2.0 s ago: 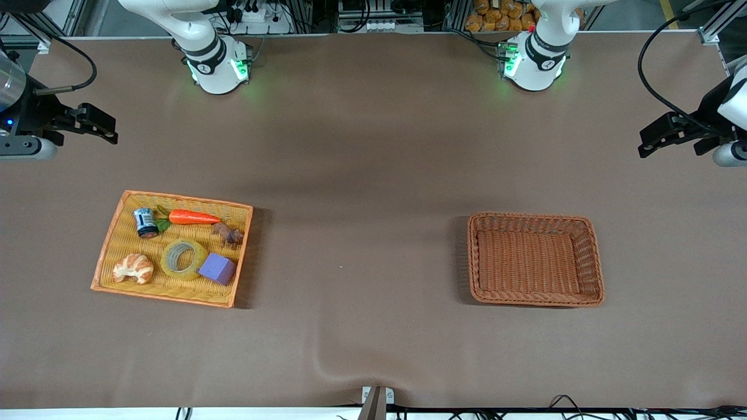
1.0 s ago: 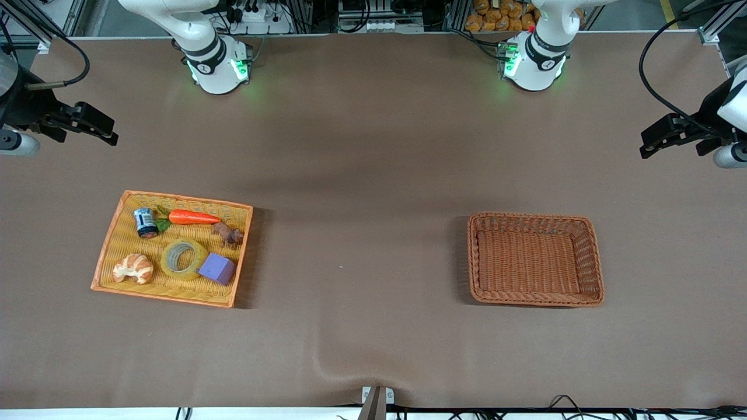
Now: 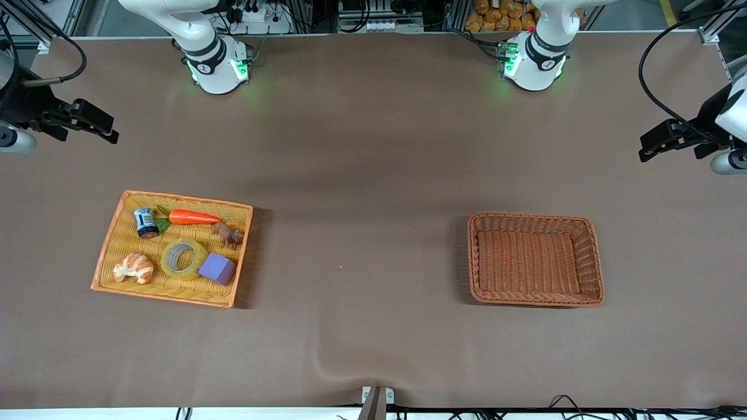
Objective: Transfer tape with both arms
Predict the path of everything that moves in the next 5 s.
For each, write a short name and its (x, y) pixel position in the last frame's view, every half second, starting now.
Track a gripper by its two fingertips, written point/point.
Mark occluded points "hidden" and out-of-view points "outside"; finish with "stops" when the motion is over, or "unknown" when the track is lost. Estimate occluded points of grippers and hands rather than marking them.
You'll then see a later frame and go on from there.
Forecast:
yellow tape roll: (183, 259) (183, 259) (183, 259) (183, 259) (183, 259) (183, 259) (183, 259) (183, 259) (181, 257) (176, 249) (185, 240)
robot's left gripper: (643, 158)/(694, 155) (637, 165)/(687, 162) (636, 166)/(685, 163) (636, 166)/(686, 163) (638, 167)/(687, 163) (639, 168)/(687, 164) (638, 170)/(686, 167) (638, 171)/(686, 167) (633, 177)/(681, 173) stops
robot's right gripper: (68, 137)/(115, 139) (66, 139)/(112, 141) (67, 142)/(113, 144) (81, 158)/(125, 161) (116, 214)/(154, 218) (127, 246)/(159, 253) (135, 250)/(164, 258) (148, 248)/(175, 257) (162, 251)/(171, 253) (148, 243)/(155, 245) (158, 237)/(166, 237)

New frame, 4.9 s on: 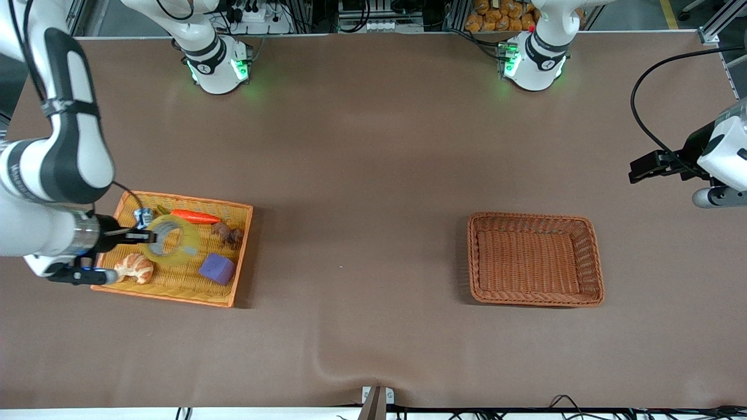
yellow tape roll: (172, 240) (260, 238) (348, 247) (375, 245) (374, 245) (373, 244) (372, 244) (372, 244) (372, 244) (375, 244) (431, 256)
robot's left gripper: (633, 179)/(680, 176) (632, 182)/(679, 178) (632, 184)/(679, 181) (632, 186)/(679, 183) (624, 183)/(673, 182) (535, 199)/(580, 208) (405, 217)/(439, 230) (381, 239)/(411, 251) (377, 244)/(405, 256) (381, 246)/(401, 255) (387, 254)/(394, 257)
robot's right gripper: (147, 237)/(155, 237) (235, 233)/(243, 234) (332, 237)/(338, 240) (356, 231)/(364, 236) (332, 238)/(357, 254) (247, 241)/(278, 256) (174, 236)/(207, 244) (96, 214)/(132, 214) (59, 186)/(102, 182) (52, 178)/(99, 177) (50, 174)/(97, 175)

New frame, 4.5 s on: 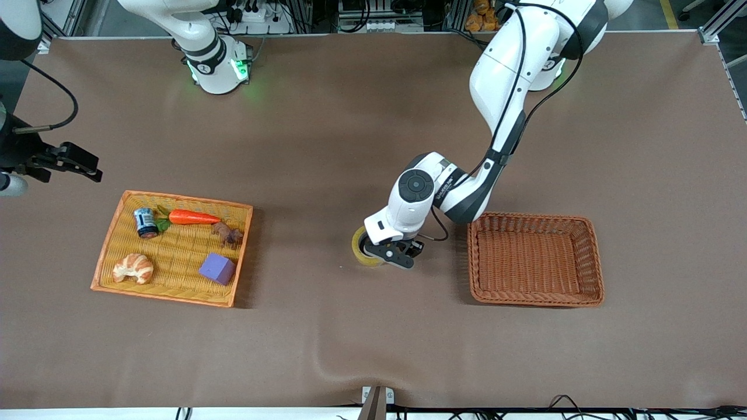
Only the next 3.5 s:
yellow tape roll: (372, 244) (429, 256) (485, 268) (520, 272) (529, 267) stops
robot's left gripper: (381, 246)/(402, 255) (387, 253)/(393, 256) (471, 271)/(480, 273) (554, 275)/(563, 275) (545, 269)/(560, 268) (587, 271)/(628, 269) (631, 196)/(682, 191) (629, 161)/(677, 156)
robot's right gripper: (51, 178)/(98, 177) (50, 175)/(98, 175) (44, 158)/(90, 162) stops

